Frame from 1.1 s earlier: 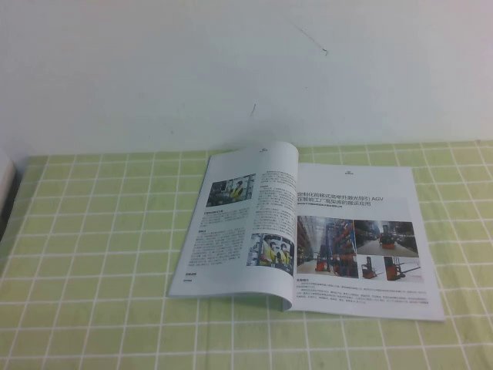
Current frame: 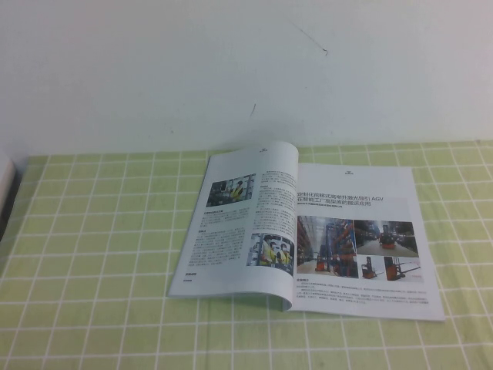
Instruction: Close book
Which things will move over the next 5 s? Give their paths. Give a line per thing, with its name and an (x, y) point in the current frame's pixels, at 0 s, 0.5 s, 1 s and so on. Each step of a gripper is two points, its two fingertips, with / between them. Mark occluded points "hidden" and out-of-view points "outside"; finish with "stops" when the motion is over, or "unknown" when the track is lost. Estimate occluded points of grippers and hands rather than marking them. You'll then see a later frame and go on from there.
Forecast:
magazine: (304, 234) (304, 234) (304, 234) (304, 234) (304, 234) (305, 234) (307, 233) (346, 235) (359, 240) stops
left gripper: outside outside outside outside (123, 186)/(124, 197) (175, 198)/(175, 209) (212, 208)/(211, 217) (285, 206)/(283, 221) (292, 145)/(285, 158) (188, 102)/(191, 136) (97, 165)/(107, 231)
right gripper: outside outside outside outside (426, 224)/(442, 244) (399, 254)/(409, 270) (388, 278)/(396, 290) (386, 284)/(393, 295) (454, 265)/(466, 278) outside outside

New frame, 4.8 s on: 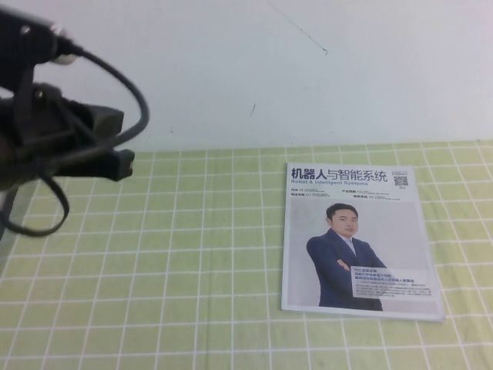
left gripper: (122, 115)/(132, 160) (61, 240)/(71, 339) (64, 270)/(69, 361) (51, 280)/(49, 368) outside outside outside outside outside outside outside

